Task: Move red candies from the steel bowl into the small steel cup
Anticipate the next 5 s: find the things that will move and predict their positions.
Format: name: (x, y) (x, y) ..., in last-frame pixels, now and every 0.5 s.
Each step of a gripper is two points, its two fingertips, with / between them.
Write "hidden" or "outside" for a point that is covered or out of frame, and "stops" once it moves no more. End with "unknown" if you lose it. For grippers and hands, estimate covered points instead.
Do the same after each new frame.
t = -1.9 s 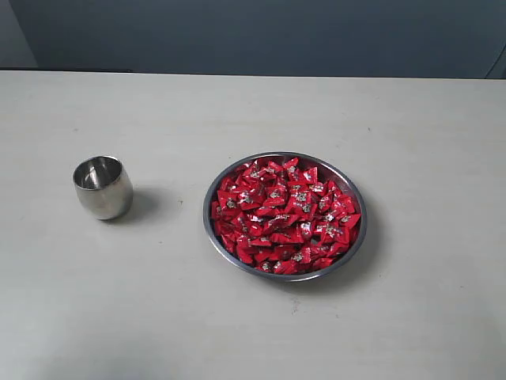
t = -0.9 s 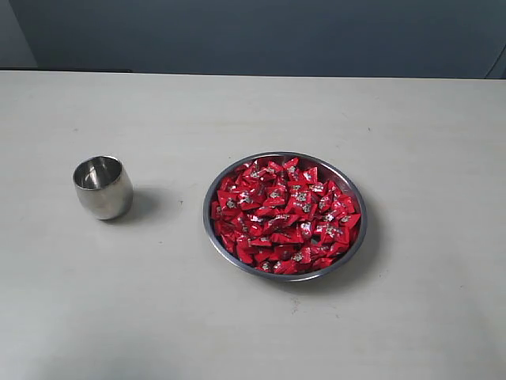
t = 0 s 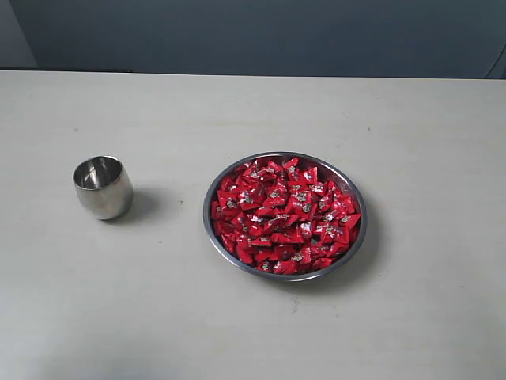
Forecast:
robot's right gripper: outside outside outside (423, 103)/(423, 103) (327, 167)/(327, 167) (314, 170)/(314, 170) (315, 186)/(316, 185) (296, 230)/(306, 212) (288, 208)/(294, 189) (294, 212)/(299, 193) (297, 225)/(301, 206)

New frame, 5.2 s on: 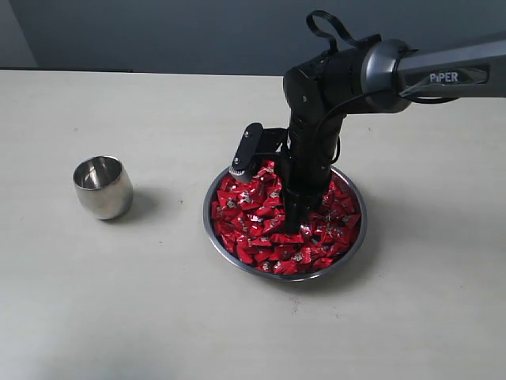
robot's right gripper: (296, 224)/(301, 205) (296, 232)/(301, 213) (297, 228)/(300, 217) (288, 192)/(292, 181) (292, 188)/(297, 177) (298, 181)/(309, 173) (257, 139)/(268, 133) (147, 101)/(157, 95) (85, 145)/(96, 137) (76, 170)/(87, 162) (77, 170)/(87, 161)

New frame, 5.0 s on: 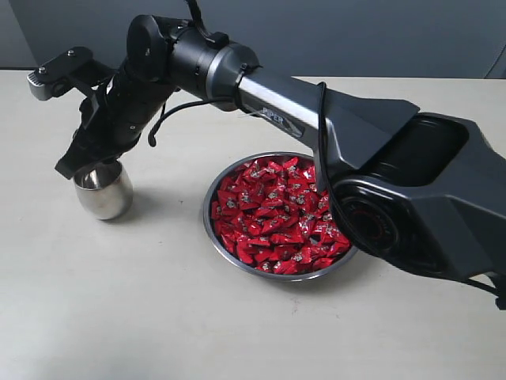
robot's right gripper: (77, 170)/(87, 161) (76, 172)/(91, 159) (76, 172)/(92, 159) (81, 163)/(89, 157) (182, 81)/(182, 81) (228, 75)/(228, 75) (271, 142)/(271, 142) (264, 178)/(264, 178) (238, 178)/(260, 177) (237, 188)/(258, 191) (245, 187)/(267, 189)

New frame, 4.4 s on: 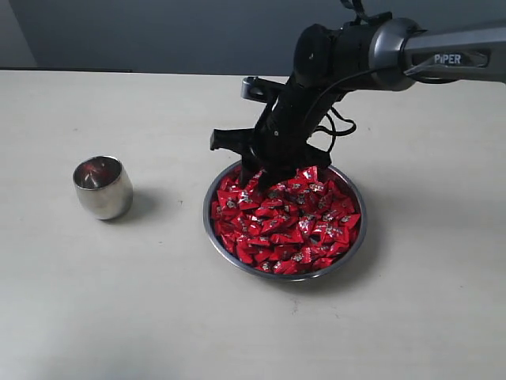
red wrapped candy: (249, 198) (250, 198) (251, 198) (252, 195) (251, 175) (249, 155) (248, 139) hidden hidden hidden hidden
robot's right gripper: (238, 186)/(259, 190) (245, 189)/(267, 191) (244, 186)/(266, 188) (241, 200)/(262, 202) (247, 200)/(261, 201) (242, 169)/(256, 170) (211, 133)/(224, 131) (106, 105)/(117, 98) (76, 159)/(85, 149) (78, 168)/(87, 157) (79, 169)/(88, 158)

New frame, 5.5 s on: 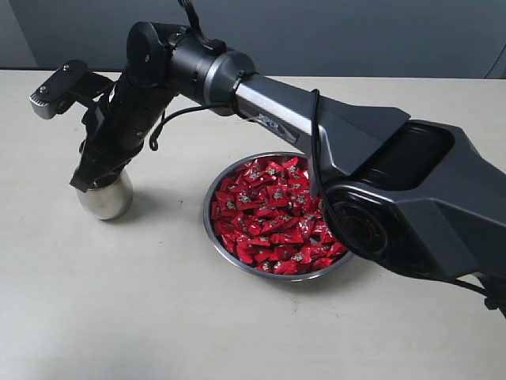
robot's right gripper: (84, 180)/(93, 169) (82, 182)/(94, 168) (86, 184)/(101, 166) (88, 124)/(89, 124) (97, 30)/(97, 30) (129, 16)/(129, 16) (275, 69)/(275, 69) (337, 135)/(337, 135) (328, 139)/(328, 139) (305, 155)/(305, 155) (284, 181)/(284, 181)

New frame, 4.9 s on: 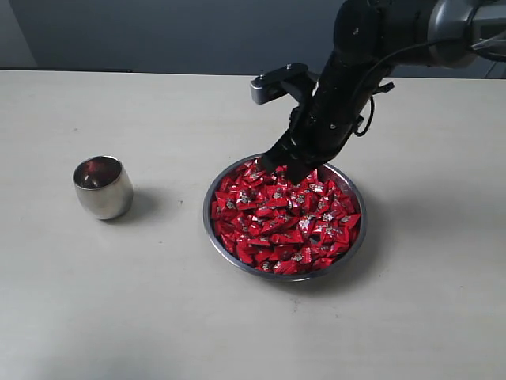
red wrapped candy: (277, 194) (277, 194) (277, 194) (277, 194) (277, 194) (277, 194) (276, 196) (276, 197) (277, 198) (277, 194) (278, 174)
robot's right gripper: (289, 182)/(289, 182) (273, 186)/(273, 186) (274, 195)/(277, 194) (259, 198)/(286, 192) (259, 196)/(285, 191) (259, 196)/(287, 195) (258, 202)/(285, 202) (259, 206)/(286, 206) (267, 206)/(278, 206) (267, 206)/(278, 205) (271, 182)/(282, 181)

